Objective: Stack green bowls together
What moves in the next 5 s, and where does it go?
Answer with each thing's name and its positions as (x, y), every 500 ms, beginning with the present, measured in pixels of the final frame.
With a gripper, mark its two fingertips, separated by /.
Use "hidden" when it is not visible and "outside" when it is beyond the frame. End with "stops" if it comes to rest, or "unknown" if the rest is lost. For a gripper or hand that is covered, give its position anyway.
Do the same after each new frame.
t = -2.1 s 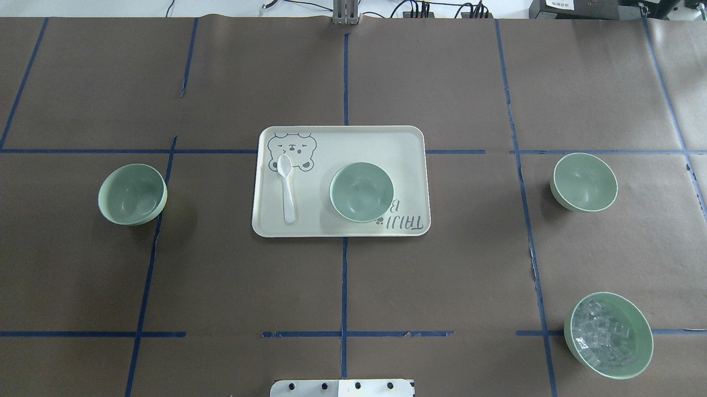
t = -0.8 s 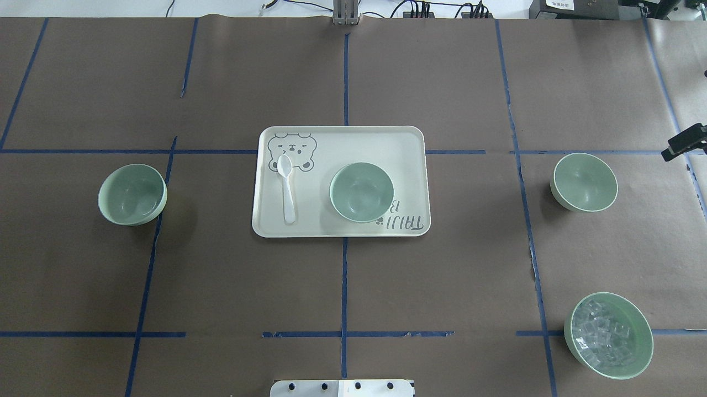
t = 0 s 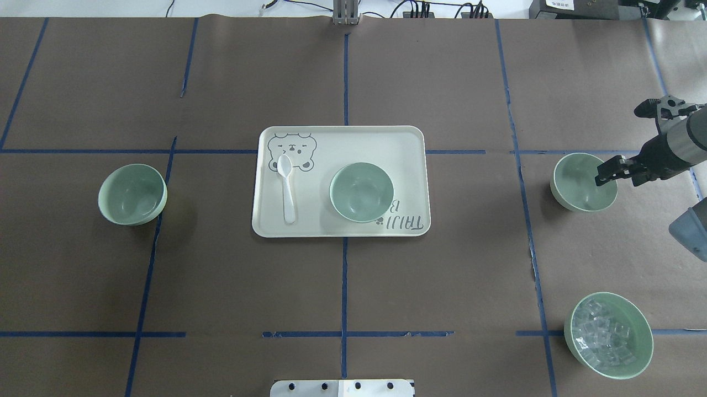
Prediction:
empty green bowl: (584, 182) (580, 179) (547, 164) (443, 169) (370, 187) (357, 193) (357, 188) (360, 187) stops
robot's left gripper: outside outside outside outside outside outside outside outside outside outside (50, 174)/(88, 175)
robot's right gripper: (597, 182)/(633, 182) (603, 185)/(616, 185) (575, 170)/(577, 170) (461, 179)/(463, 180) (396, 200)/(398, 200) (387, 203)/(389, 203) (385, 199)/(387, 200) (389, 196)/(391, 196) (384, 194)/(396, 197) (387, 165)/(426, 181) (470, 139)/(510, 154)

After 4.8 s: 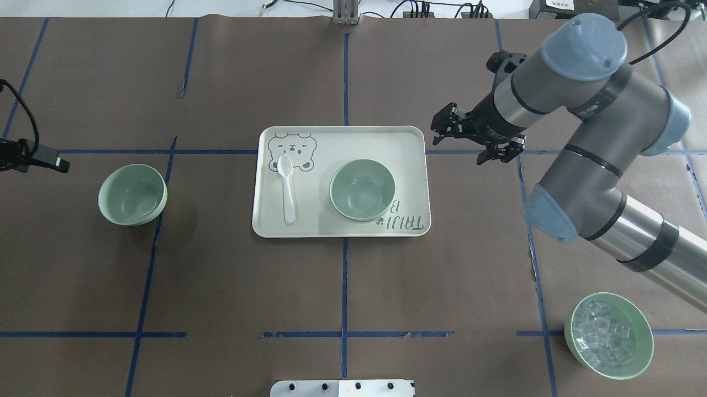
empty green bowl: (133, 194) (133, 194) (142, 190) (158, 185) (240, 157) (336, 151) (365, 173) (363, 178) (362, 184) stops
robot's left gripper: (27, 166)/(65, 168) (71, 182)/(109, 183) (90, 196)/(119, 197) (120, 194)/(122, 194) (204, 153)/(206, 153) (308, 164)/(310, 163) (336, 185)/(338, 185) (334, 189)/(336, 188) (329, 190)/(340, 187) (284, 190)/(324, 179) (165, 143)/(208, 143)
robot's right gripper: (438, 142)/(477, 160) (496, 142)/(536, 155) (503, 145)/(543, 157) (531, 142)/(572, 151) (568, 143)/(609, 150) (578, 144)/(619, 151) (578, 144)/(619, 151) (578, 144)/(619, 150) (578, 143)/(619, 150) (582, 141)/(623, 149) (636, 134)/(678, 135)

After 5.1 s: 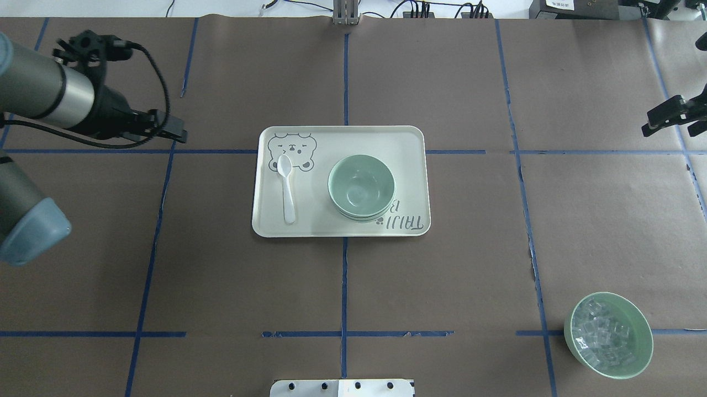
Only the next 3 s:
robot's left gripper: (140, 136)/(183, 138) outside outside outside outside outside outside
robot's right gripper: (648, 132)/(691, 132) outside outside outside outside outside outside

